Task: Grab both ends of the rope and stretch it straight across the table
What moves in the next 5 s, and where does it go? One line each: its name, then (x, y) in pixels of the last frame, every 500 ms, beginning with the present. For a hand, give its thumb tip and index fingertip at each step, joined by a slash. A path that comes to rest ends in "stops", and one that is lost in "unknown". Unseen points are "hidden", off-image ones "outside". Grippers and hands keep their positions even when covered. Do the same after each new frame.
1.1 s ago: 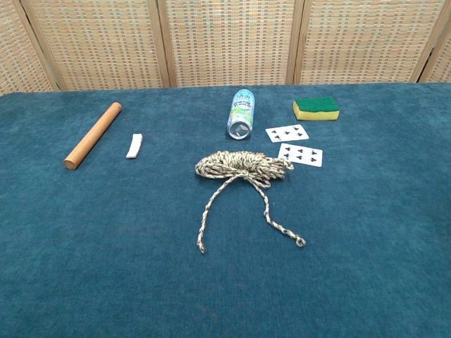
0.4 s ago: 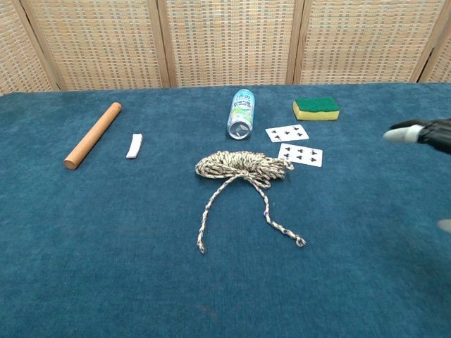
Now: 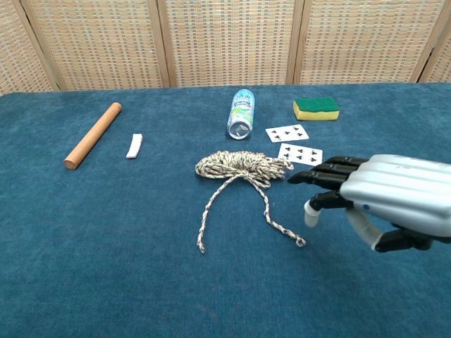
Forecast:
right robot hand: (350, 214)/(311, 224) (300, 235)/(275, 244) (300, 232)/(284, 242) (321, 222)/(307, 235) (334, 210)/(314, 209) (327, 213)/(309, 195) (318, 213)/(308, 200) (315, 214)/(310, 207) (314, 212)/(311, 207) (312, 205)/(309, 201) (309, 197)/(307, 193)

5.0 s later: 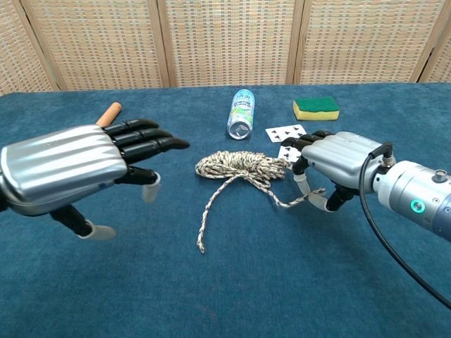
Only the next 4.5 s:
coiled speckled beige rope: (246, 173) (246, 173) (246, 173) (246, 173) (246, 173) (246, 173) (244, 171) (241, 172) (238, 176) (238, 178)
left robot hand: (113, 233)/(149, 201) (170, 235)/(192, 219) (191, 241)/(209, 230) (195, 244)/(210, 236) (200, 244)/(211, 239) (194, 236)/(203, 233) (154, 203)/(160, 200) (90, 169)/(95, 166) (58, 164)/(62, 161) outside
right robot hand: (309, 197)/(307, 193) (309, 199)/(307, 194) (309, 196)/(306, 192) (309, 199)/(307, 194) (310, 200)/(307, 196) (312, 198)/(309, 193) (332, 179)/(329, 175) (384, 154)/(381, 150) (425, 123)/(425, 113) (434, 58)/(440, 34)

